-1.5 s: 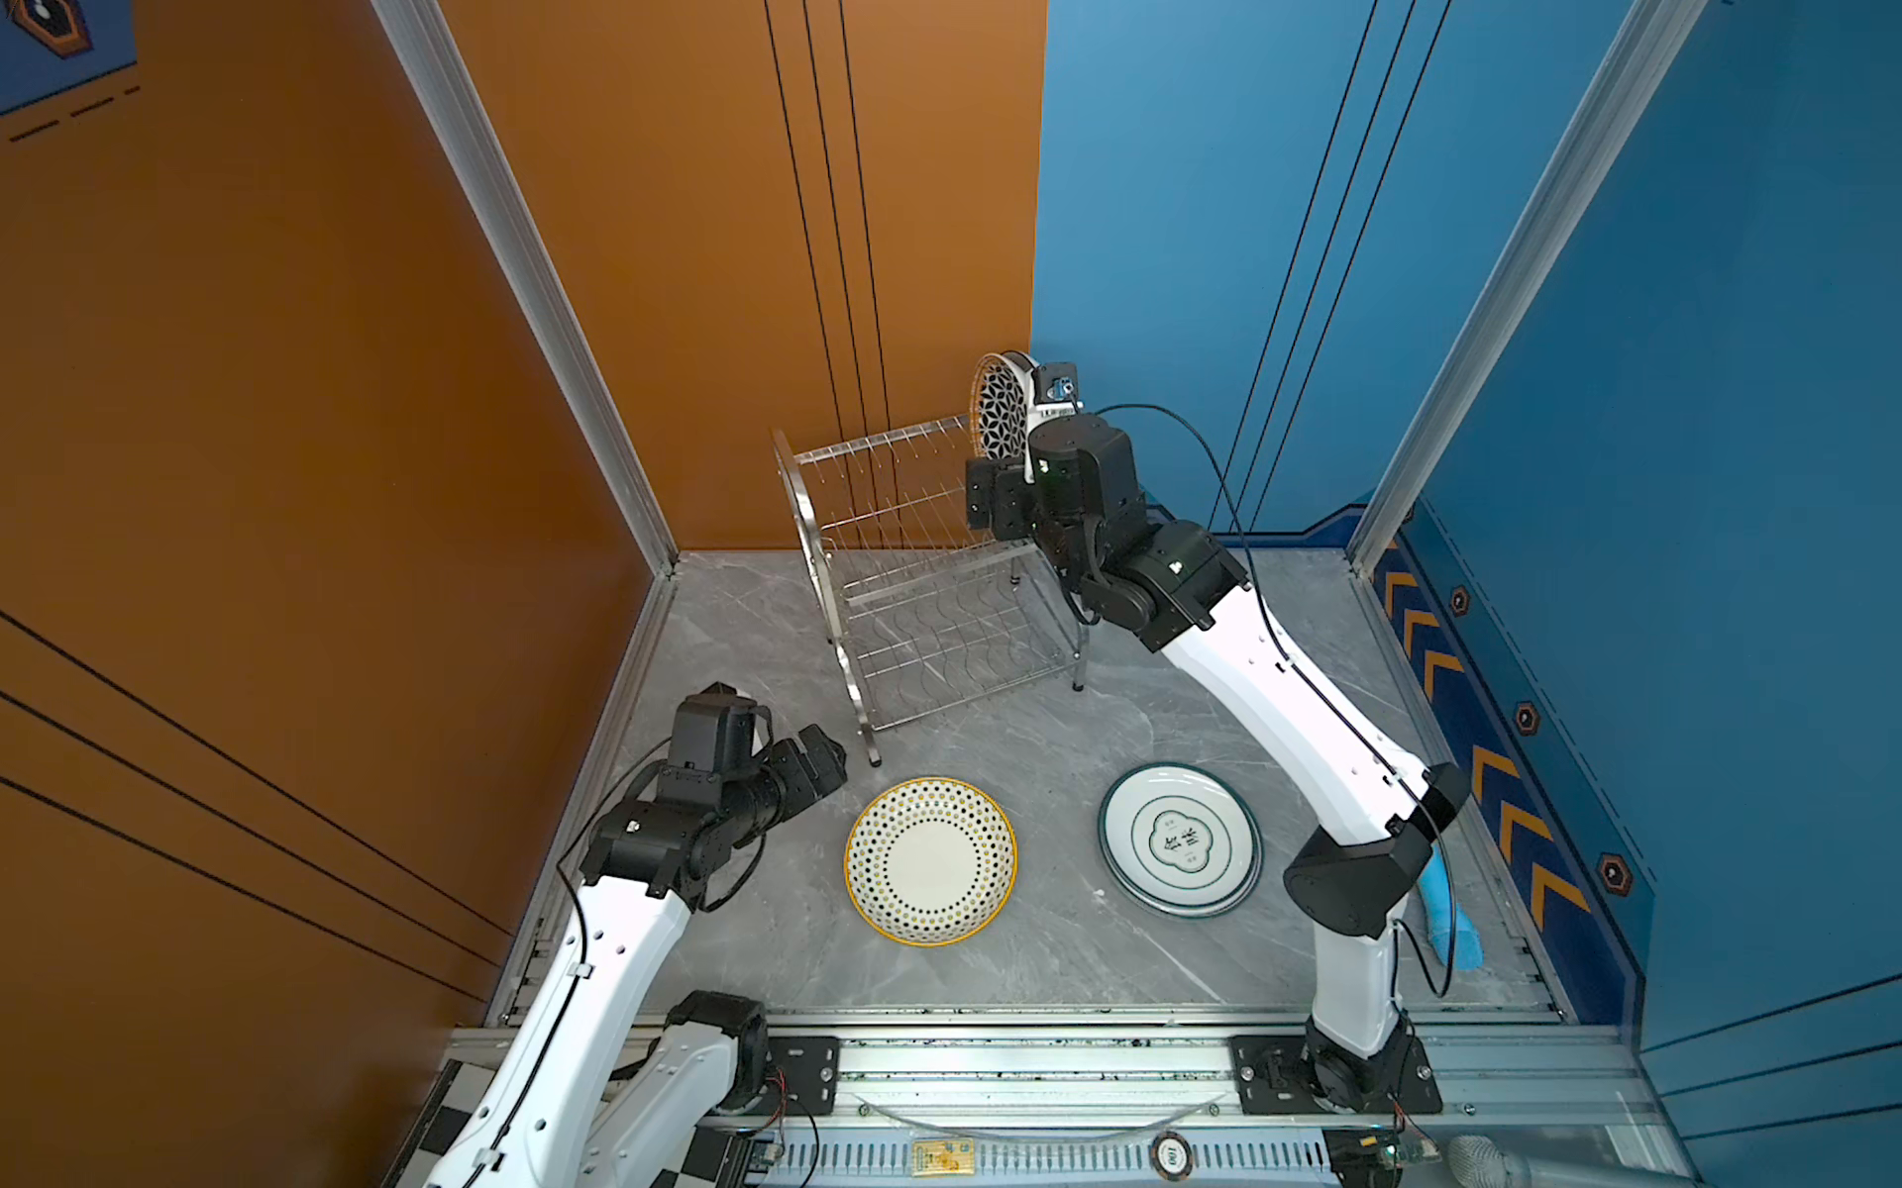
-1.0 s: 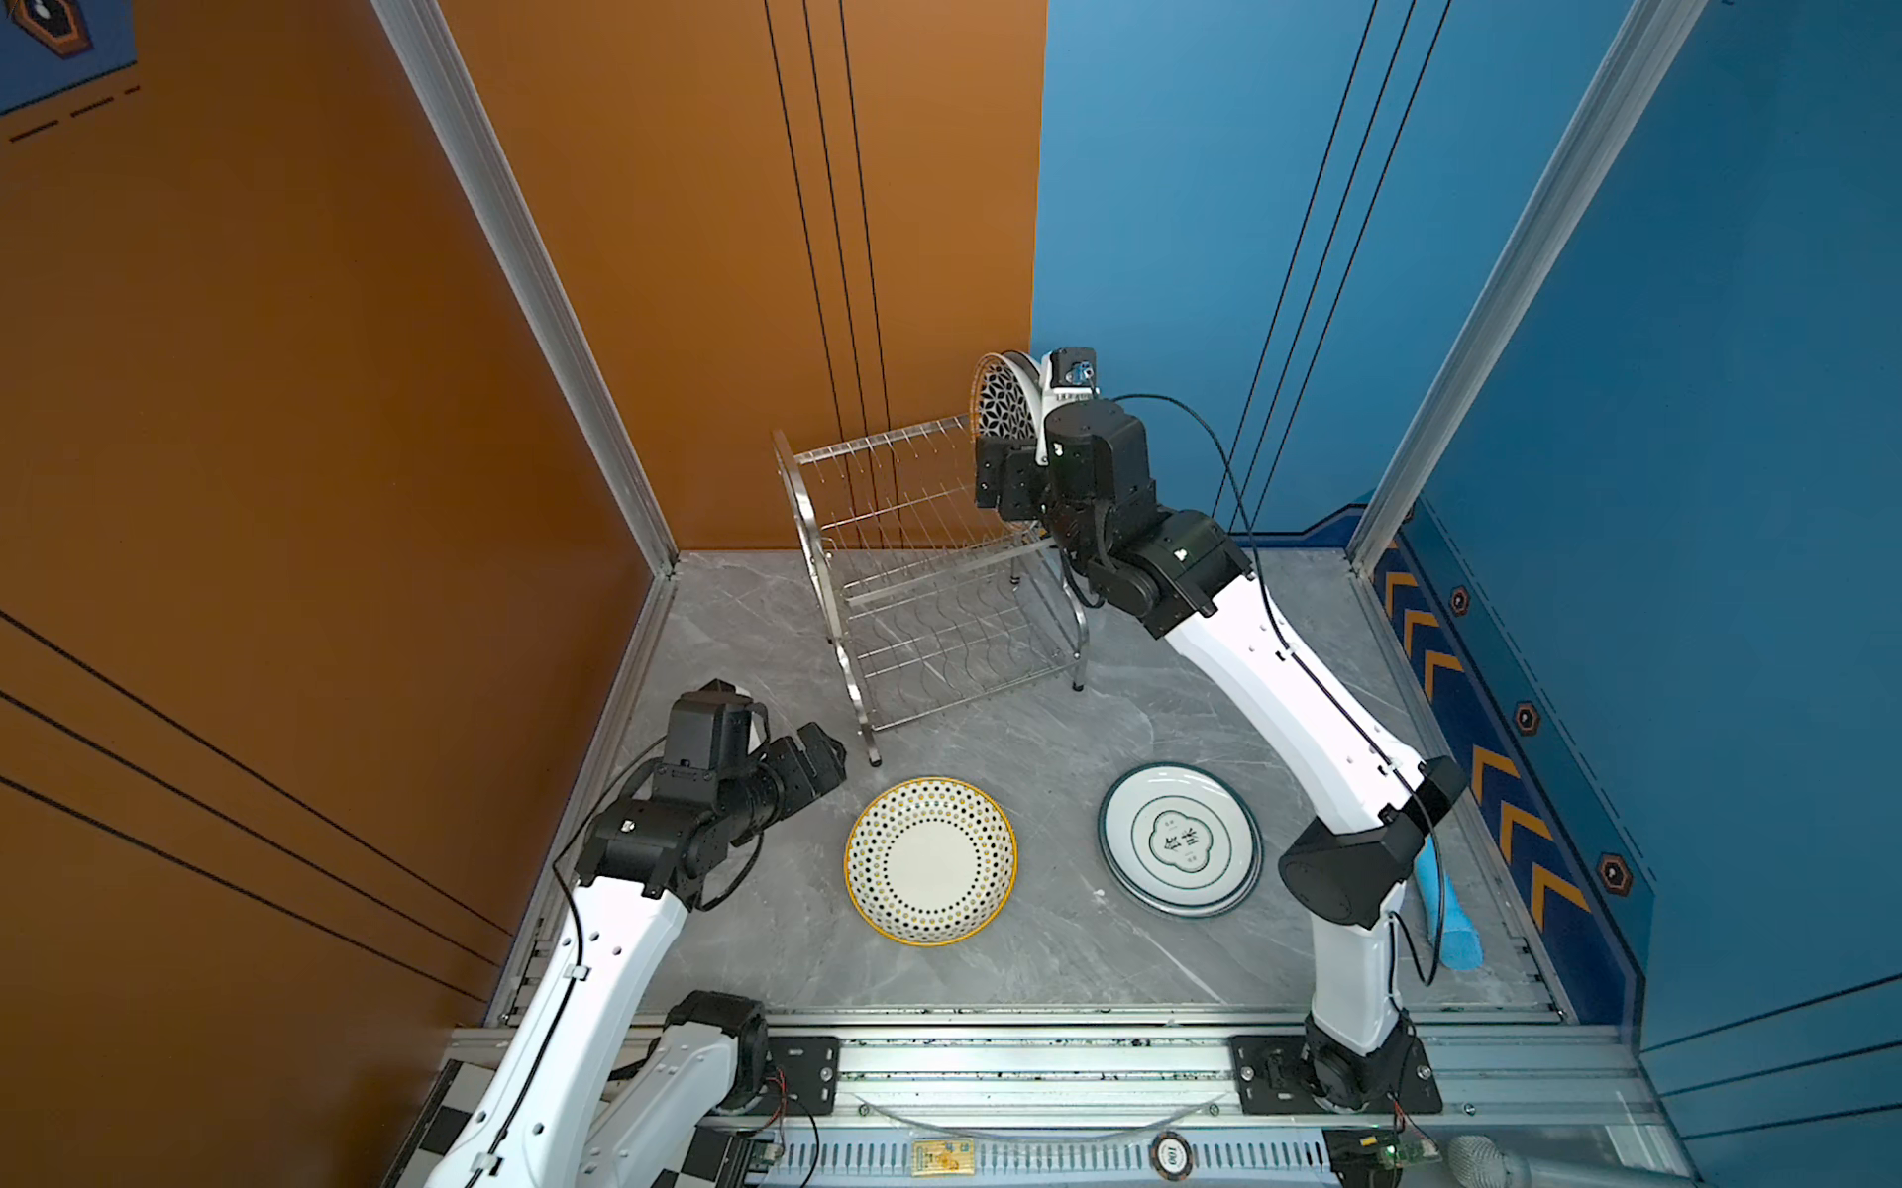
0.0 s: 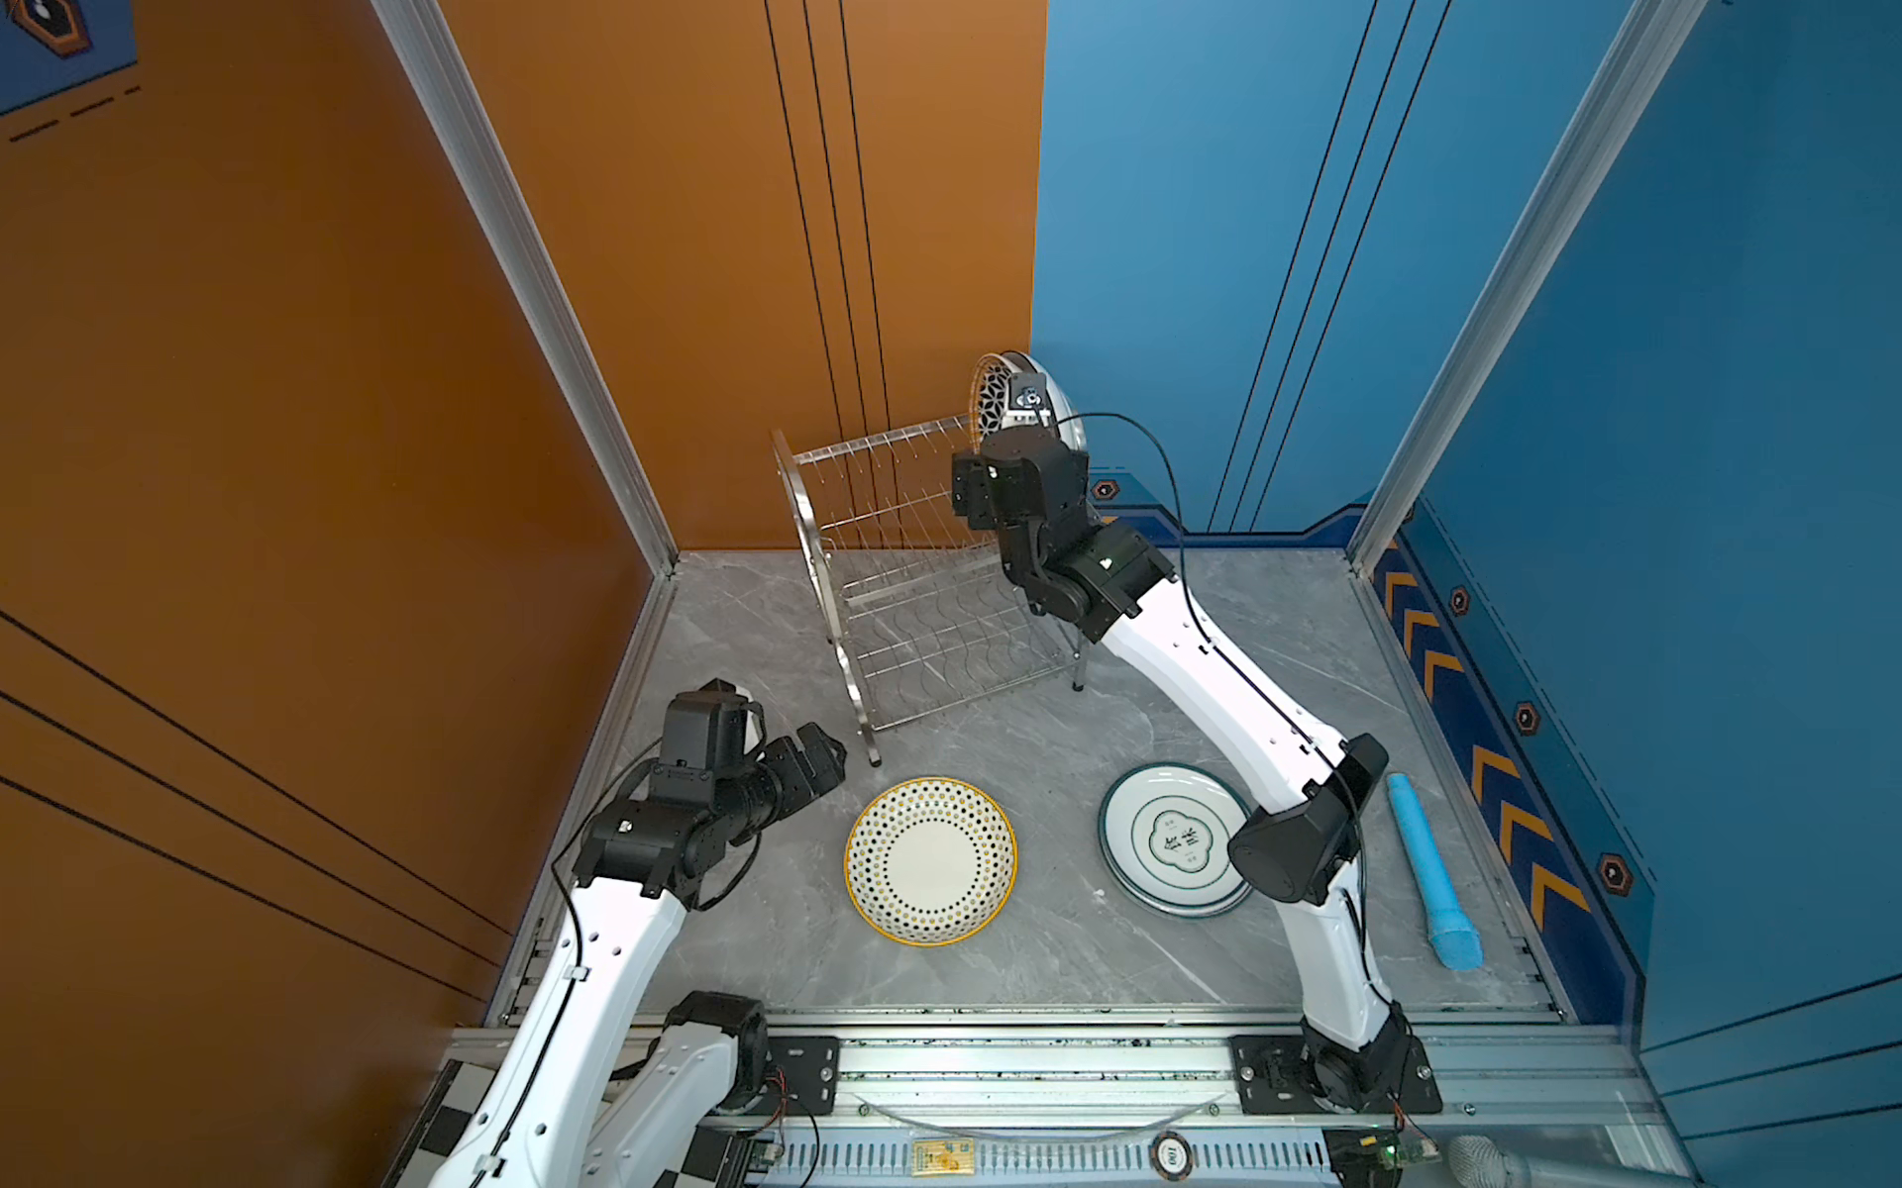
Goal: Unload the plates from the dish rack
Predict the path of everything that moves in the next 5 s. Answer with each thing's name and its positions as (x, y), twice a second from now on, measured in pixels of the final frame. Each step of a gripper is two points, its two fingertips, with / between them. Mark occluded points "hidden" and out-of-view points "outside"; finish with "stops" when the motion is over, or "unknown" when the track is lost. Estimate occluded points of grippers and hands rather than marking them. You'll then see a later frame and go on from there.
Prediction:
black-and-white patterned plate with orange rim: (1007, 440) (1006, 439) (1004, 438) (1002, 437) (999, 434) (999, 431) (999, 424) (995, 418) (978, 418) (976, 399) (978, 383)
robot's right gripper: (972, 453)/(1051, 451) (995, 452)/(1058, 453) (1018, 444)/(1055, 447) (1036, 437)/(1048, 438) (1038, 441)/(1045, 442) (1037, 436)/(1043, 437) (1040, 432)/(1046, 434) (1033, 432)/(1038, 434) (1022, 433)/(1028, 434) (1027, 415)/(1034, 417) (1041, 403)/(1047, 405)

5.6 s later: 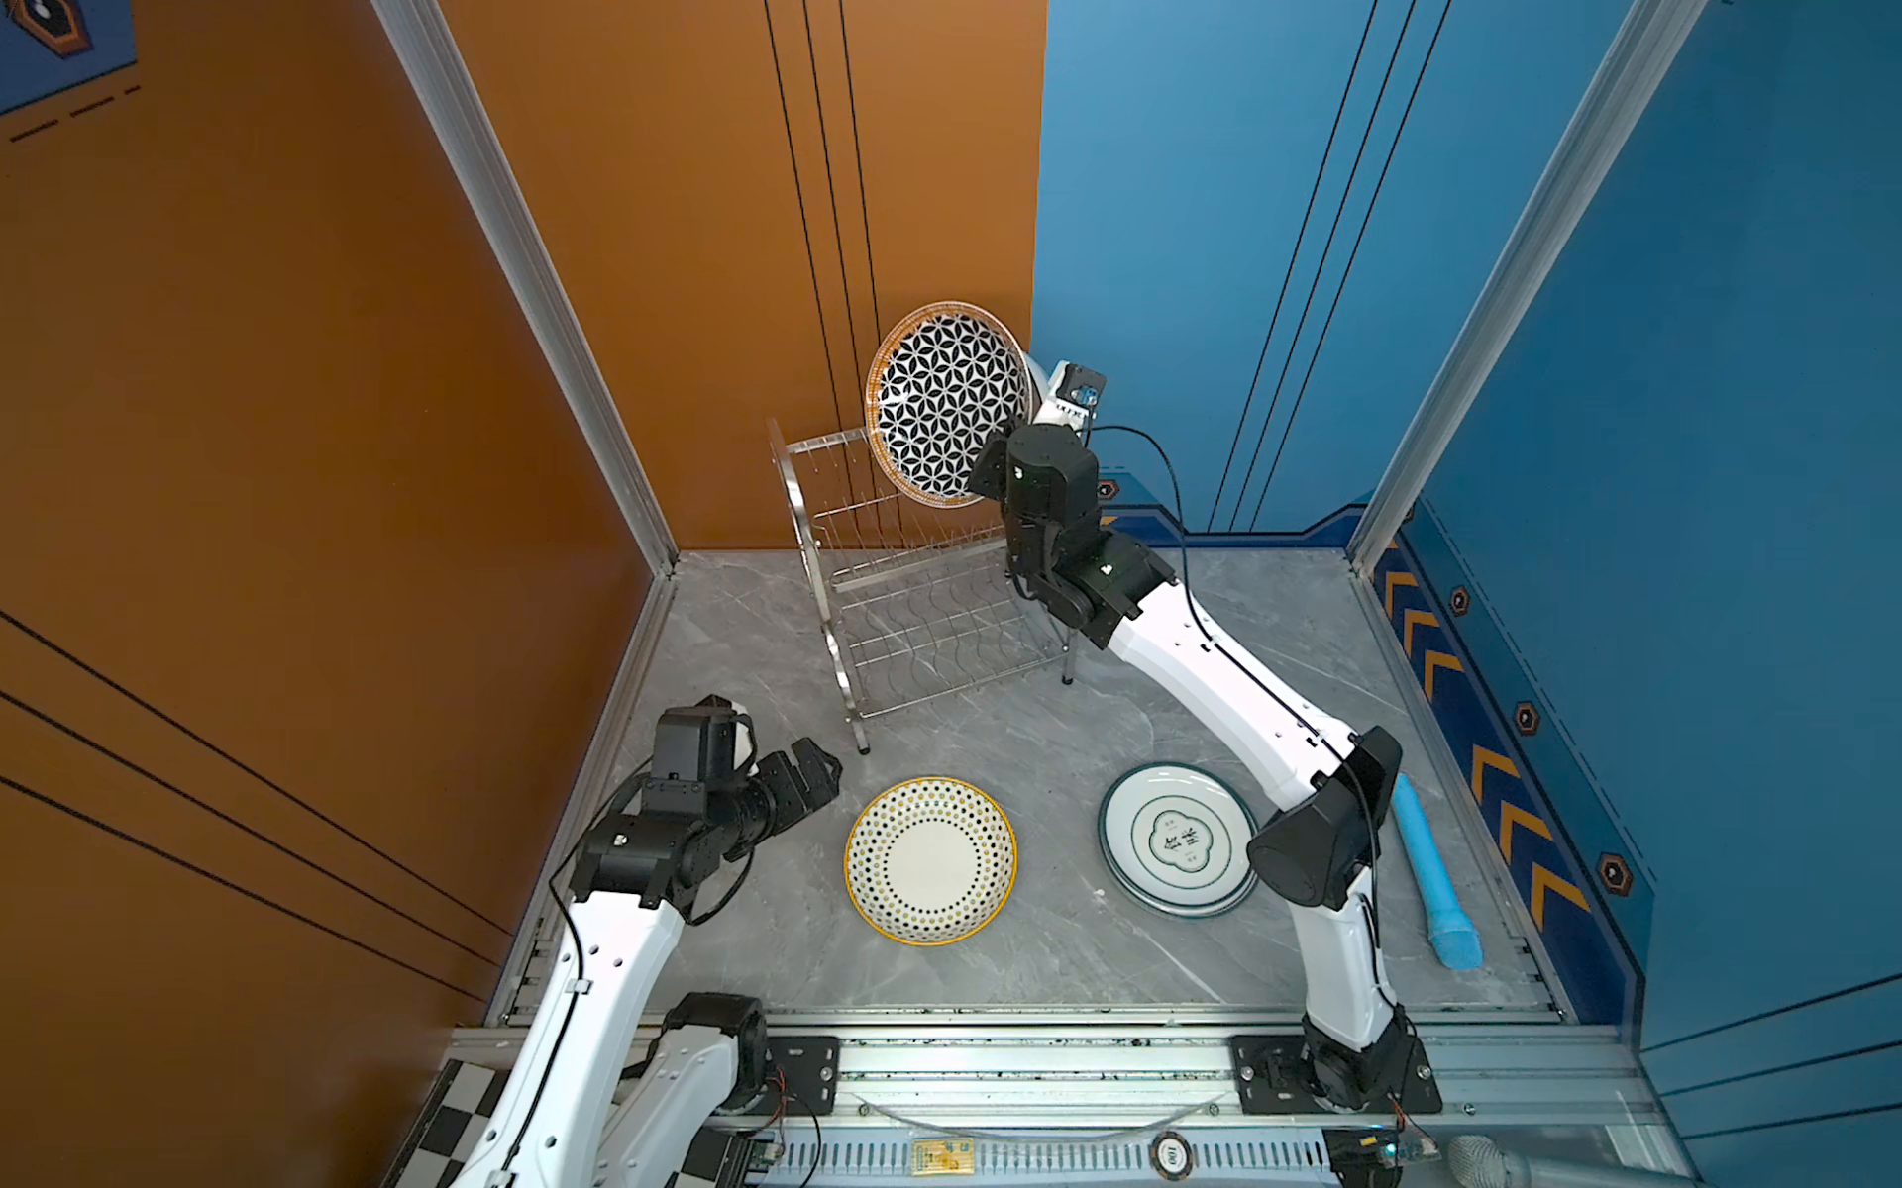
black-and-white patterned plate with orange rim: (948, 404) (939, 420) (961, 408) (1016, 448) (1114, 606) (1117, 751) (1080, 778) (1044, 800) (1019, 808) (963, 838) (930, 843)
robot's left gripper: (777, 804)/(840, 764) (782, 785)/(843, 749) (794, 774)/(853, 740) (800, 773)/(857, 743) (854, 791)/(913, 778) (929, 810)/(987, 811) (948, 809)/(1000, 802) (964, 808)/(980, 805) (954, 813)/(958, 811) (899, 844)/(903, 842) (867, 857)/(871, 855)
robot's right gripper: (1016, 418)/(1022, 420) (999, 435)/(1005, 437) (1028, 427)/(1033, 430) (1089, 472)/(1093, 475) (1180, 623)/(1183, 625) (1180, 759)/(1184, 761) (1135, 790)/(1138, 792) (1102, 801)/(1106, 802) (1077, 802)/(1081, 804) (1026, 765)/(1061, 781) (1057, 745)/(1108, 769)

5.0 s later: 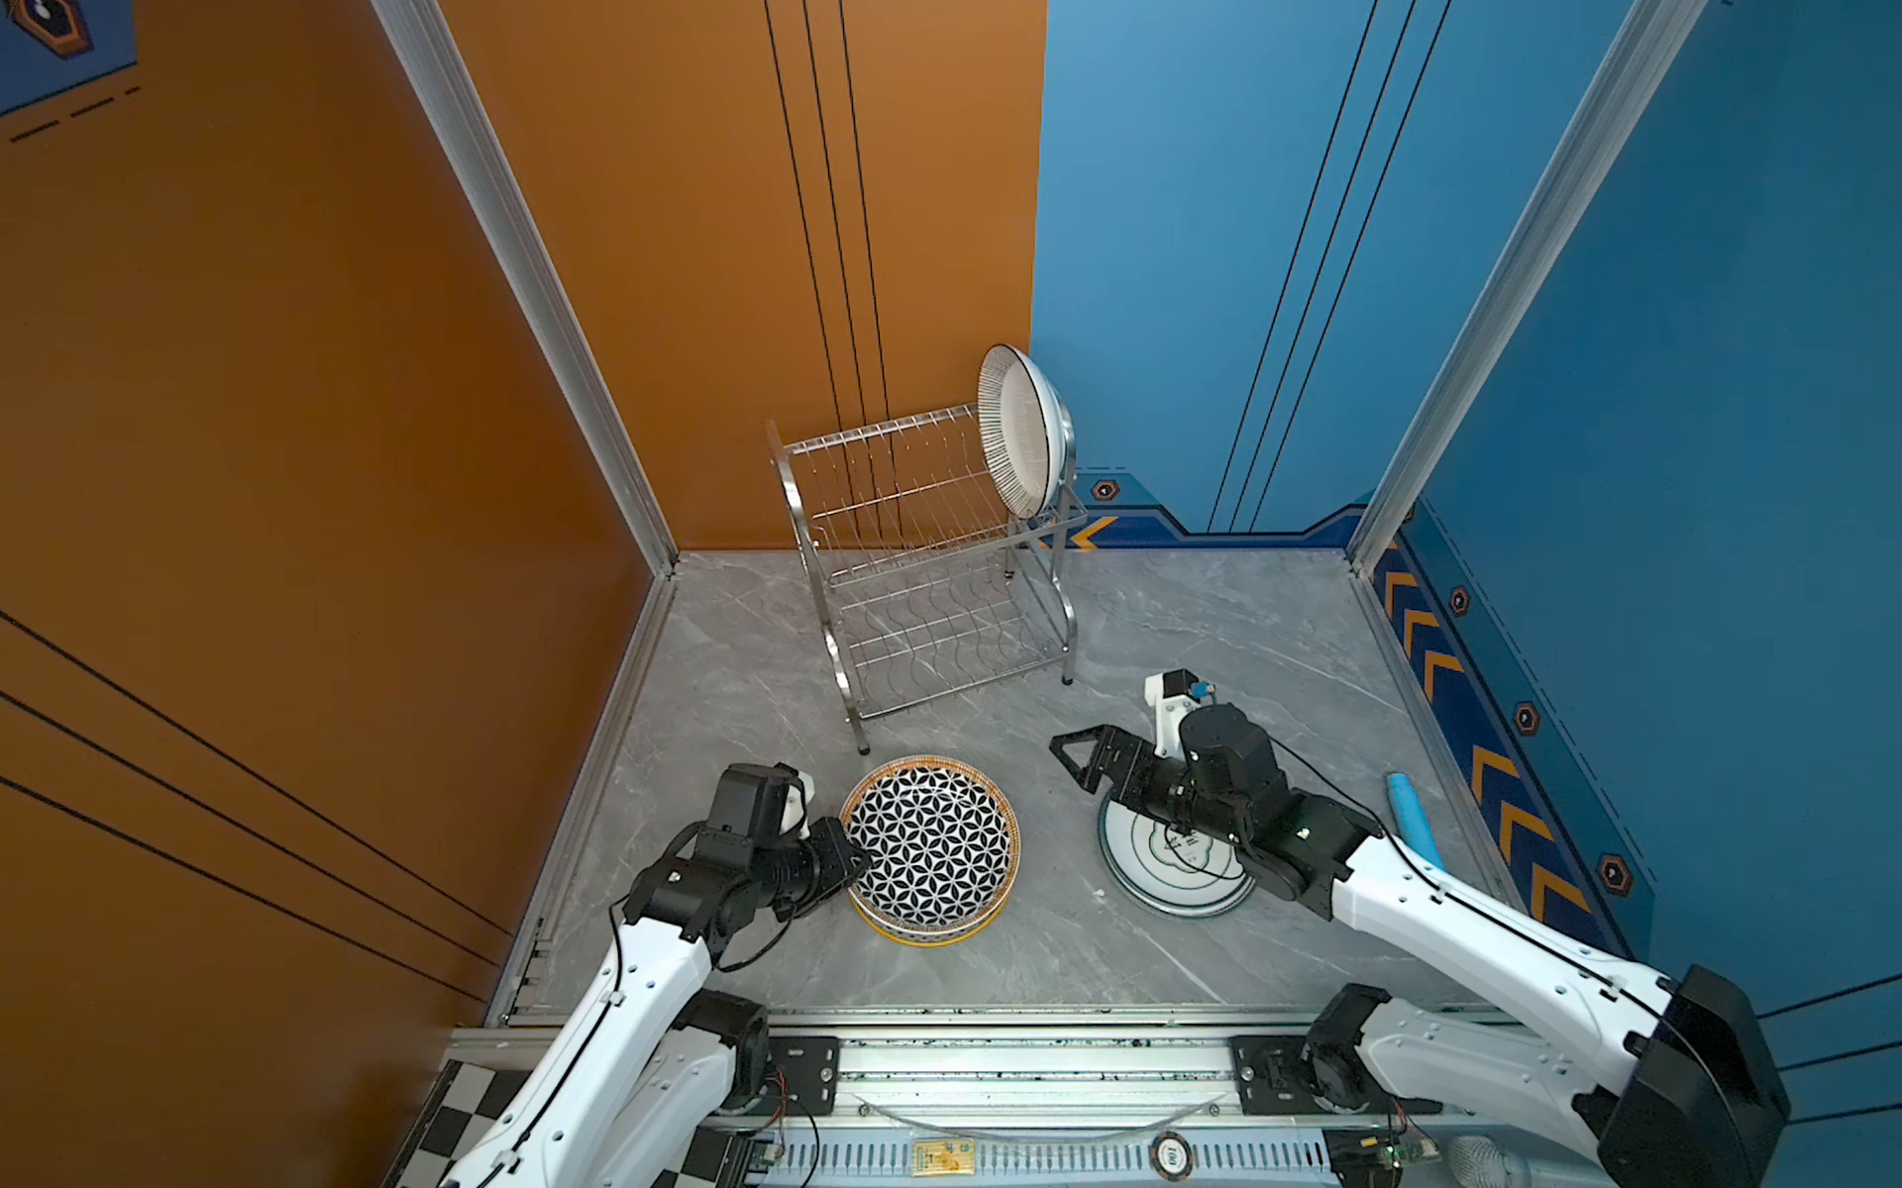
robot's left gripper: (867, 857)/(871, 855) (868, 870)/(872, 867) (868, 874)/(872, 871) (873, 868)/(877, 865) (863, 871)/(883, 860) (844, 859)/(890, 834) (800, 829)/(864, 792) stops
robot's right gripper: (1057, 745)/(1108, 769) (1099, 707)/(1159, 728) (1117, 678)/(1190, 687) (1079, 639)/(1159, 636) (1066, 578)/(1157, 563) (1017, 485)/(1109, 471) (1001, 422)/(1069, 416) (1049, 424)/(1091, 422) (1049, 427)/(1070, 427) (1041, 424)/(1049, 424) (1036, 419)/(1043, 419)

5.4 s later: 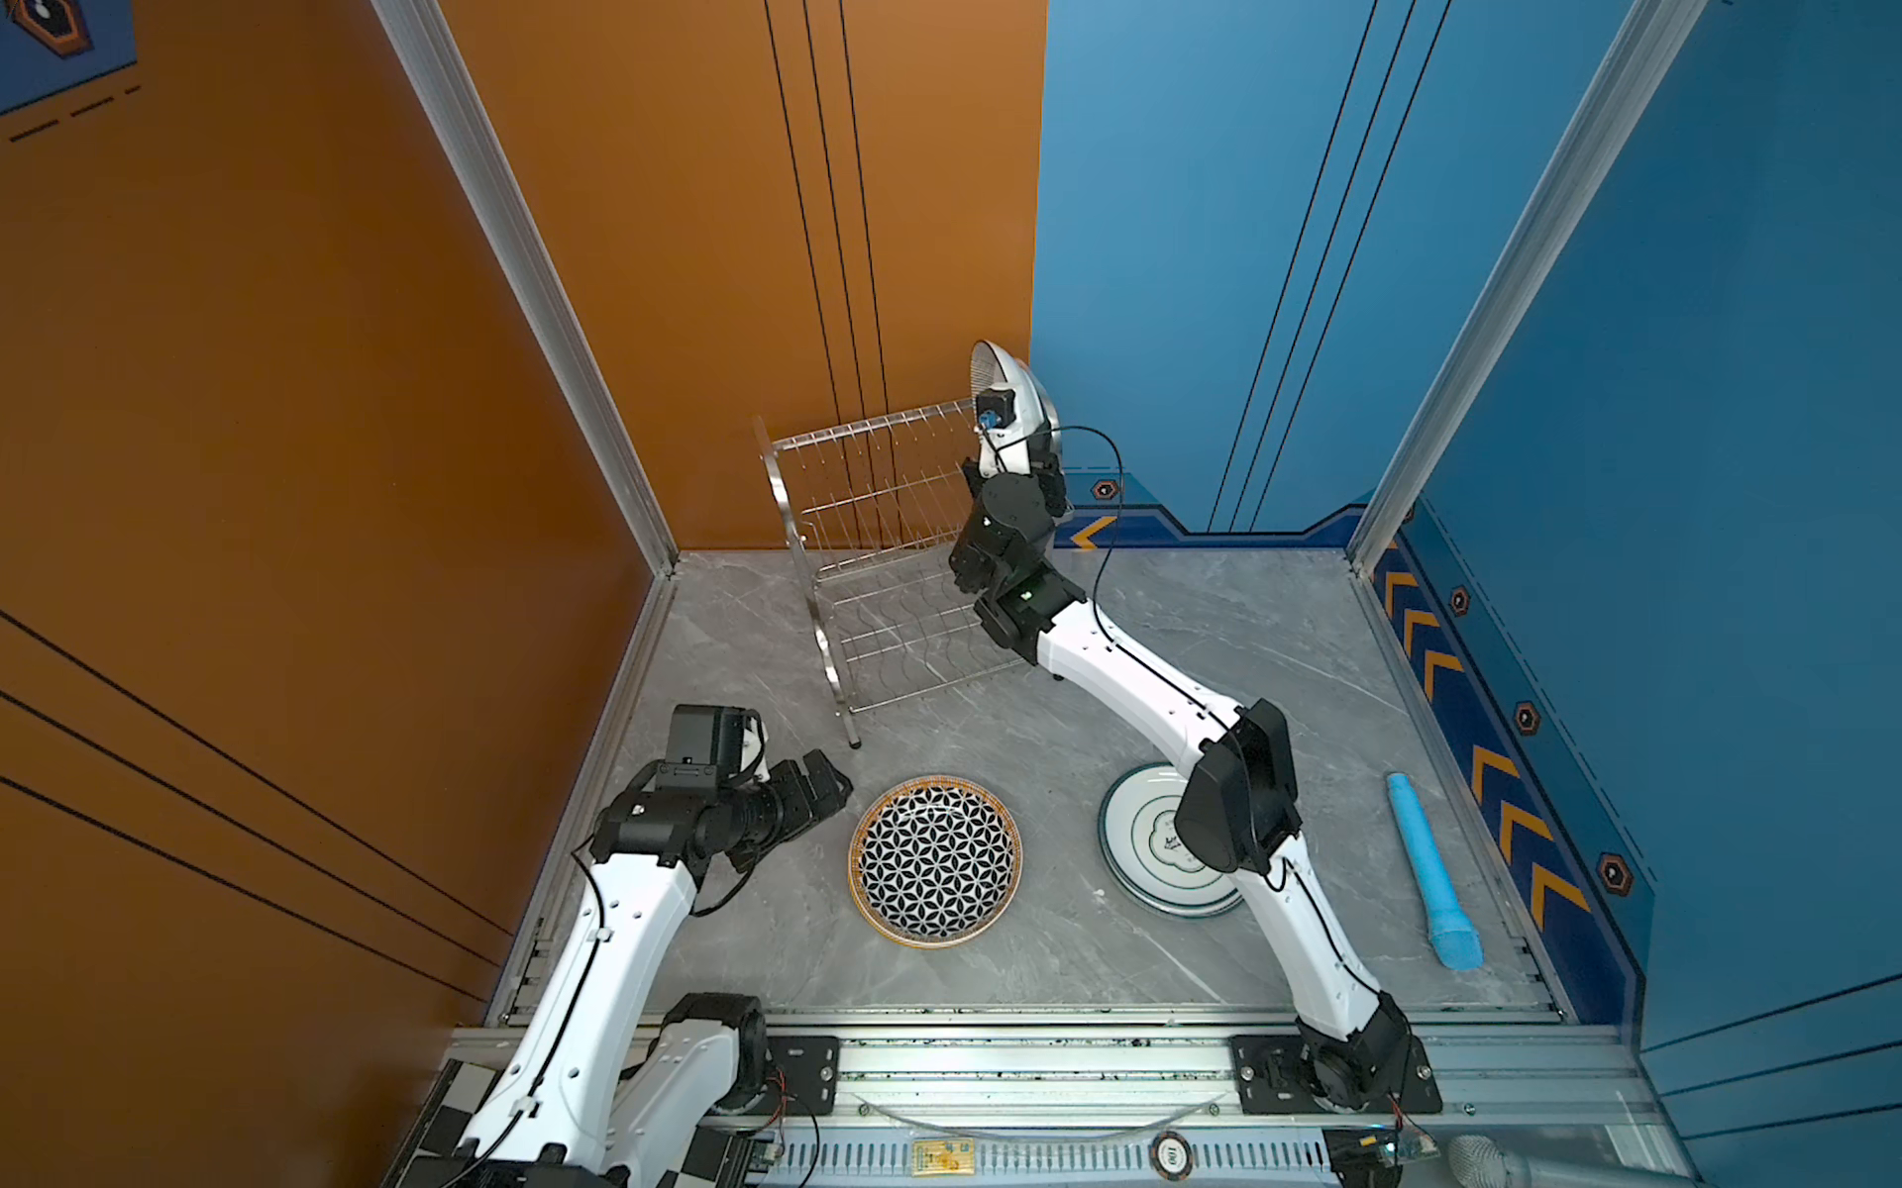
white plate with black striped rim: (1016, 425) (1016, 422) (1013, 398) (1036, 371) (1096, 483) (1119, 627) (1069, 769) (1030, 787) (1011, 801) (969, 833) (931, 845)
robot's left gripper: (789, 823)/(850, 783) (790, 823)/(850, 783) (790, 823)/(851, 782) (790, 819)/(851, 779) (796, 815)/(855, 778) (847, 820)/(904, 795) (915, 835)/(968, 819) (941, 816)/(969, 807) (951, 810)/(954, 809) (917, 836)/(920, 834) (873, 857)/(876, 855)
robot's right gripper: (1040, 423)/(1048, 423) (1046, 425)/(1054, 426) (1051, 406)/(1059, 408) (1095, 368)/(1104, 371) (1144, 480)/(1151, 483) (1195, 628)/(1200, 631) (1129, 771)/(1134, 774) (1086, 773)/(1090, 776) (1066, 791)/(1070, 793) (1034, 776)/(1064, 791) (1071, 747)/(1110, 769)

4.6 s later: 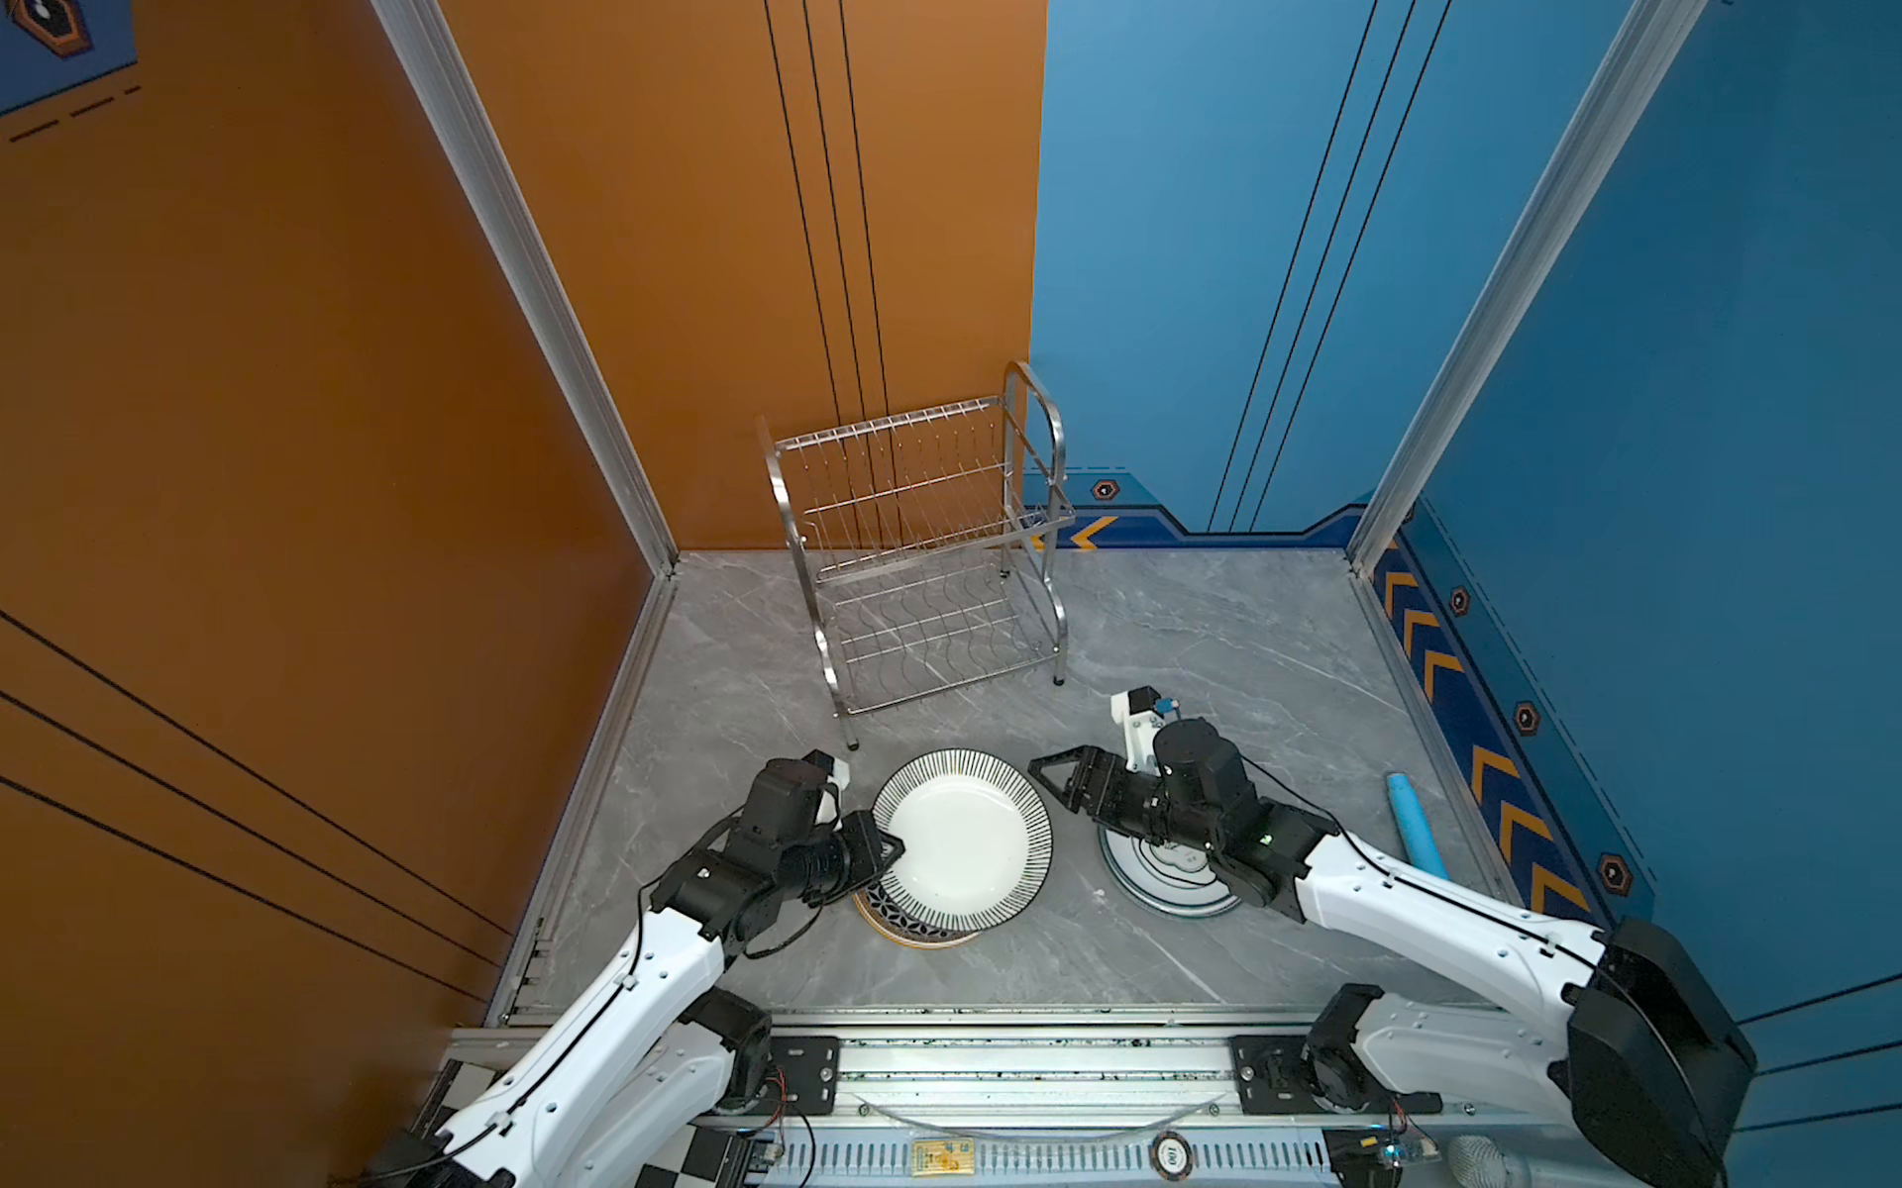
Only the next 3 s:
white plate with black striped rim: (960, 841) (931, 847) (934, 857) stops
robot's left gripper: (900, 846)/(903, 844) (873, 860)/(876, 857) (874, 869)/(878, 866) (866, 871)/(895, 853) (826, 863)/(890, 830) (763, 787)/(837, 758) (763, 705)/(838, 705)
robot's right gripper: (1034, 768)/(1066, 786) (1075, 743)/(1122, 769) (1107, 745)/(1156, 775) (1143, 745)/(1203, 779) (1207, 738)/(1283, 768) (1246, 722)/(1329, 745) (1258, 716)/(1337, 732)

